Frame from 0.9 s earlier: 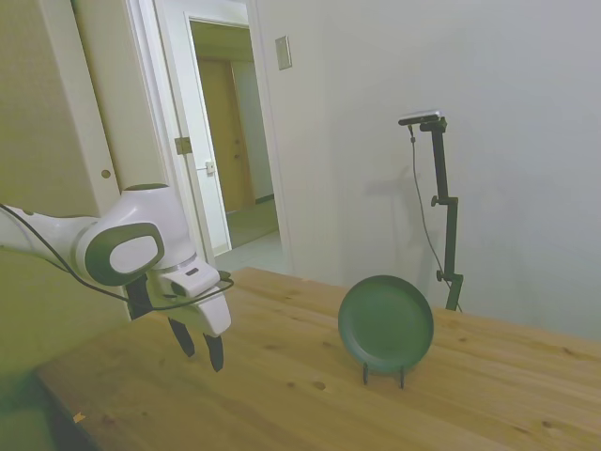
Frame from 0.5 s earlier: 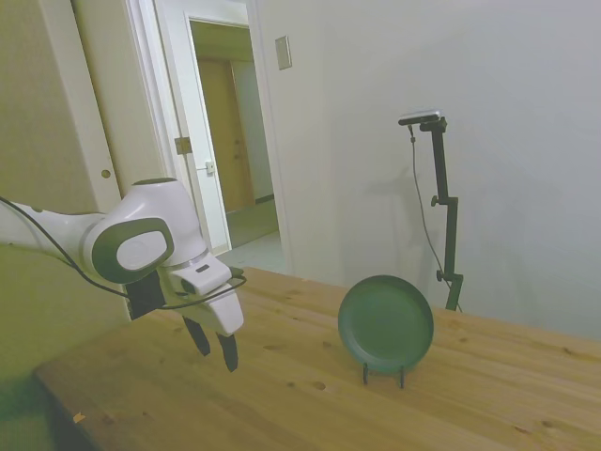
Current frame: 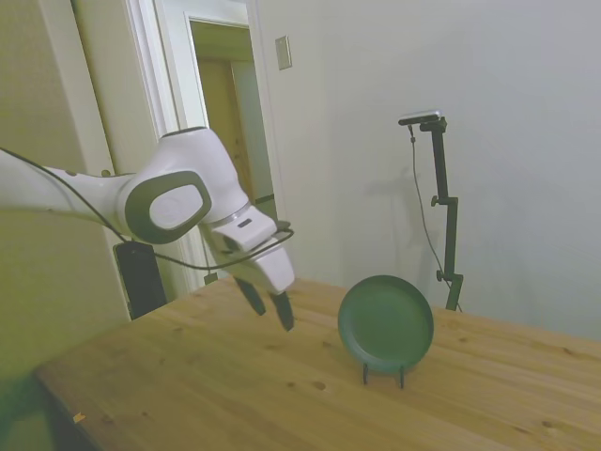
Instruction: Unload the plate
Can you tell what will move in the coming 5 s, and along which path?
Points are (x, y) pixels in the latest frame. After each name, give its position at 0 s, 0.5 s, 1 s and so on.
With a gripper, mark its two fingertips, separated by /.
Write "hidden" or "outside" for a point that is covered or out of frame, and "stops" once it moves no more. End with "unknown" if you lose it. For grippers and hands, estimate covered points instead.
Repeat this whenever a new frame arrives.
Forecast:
green plate: (386, 325) (386, 325) (386, 325) (386, 325) (386, 325) (385, 324) (386, 322) (388, 312) (391, 302) (355, 293) (320, 285)
black wire plate stand: (384, 344) (384, 344) (384, 344) (384, 344) (384, 344) (383, 343) (384, 343) (393, 341) (402, 340) stops
gripper: (290, 326)/(265, 312) (336, 289)/(308, 278) (359, 278)/(328, 267) (382, 285)/(352, 276) (373, 289)/(344, 280) (372, 299)/(348, 290) (364, 298)/(352, 293) (359, 291)/(357, 290) (356, 279)/(356, 279) (326, 245)/(326, 245) (278, 252)/(278, 252)

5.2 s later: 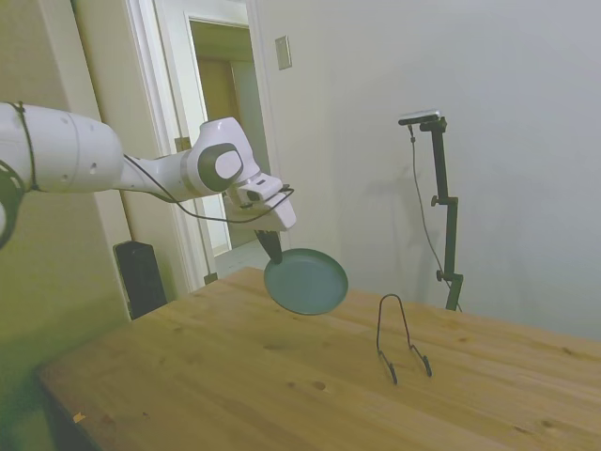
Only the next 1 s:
green plate: (306, 282) (316, 304) (325, 325)
gripper: (279, 259)/(279, 259) (293, 295)/(293, 295) (301, 311)/(301, 311)

